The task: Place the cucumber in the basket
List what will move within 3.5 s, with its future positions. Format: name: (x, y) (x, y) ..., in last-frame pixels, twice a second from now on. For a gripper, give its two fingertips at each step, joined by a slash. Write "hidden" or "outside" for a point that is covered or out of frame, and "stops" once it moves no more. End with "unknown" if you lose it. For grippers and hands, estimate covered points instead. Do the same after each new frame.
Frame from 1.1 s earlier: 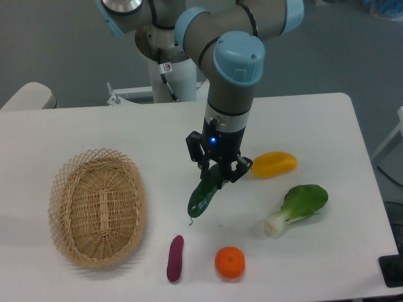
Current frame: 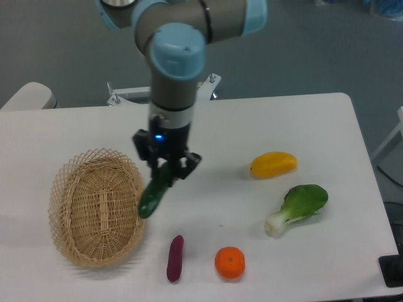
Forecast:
dark green cucumber: (156, 190) (134, 193) (113, 197) (98, 200) (96, 205) (97, 209) stops
gripper: (169, 182)/(159, 177) (115, 181)/(103, 177) (115, 182)/(104, 182) (102, 190)/(92, 189) (111, 196)/(77, 192) (120, 206)/(85, 199) (204, 197)/(169, 185) (278, 170)/(246, 149)

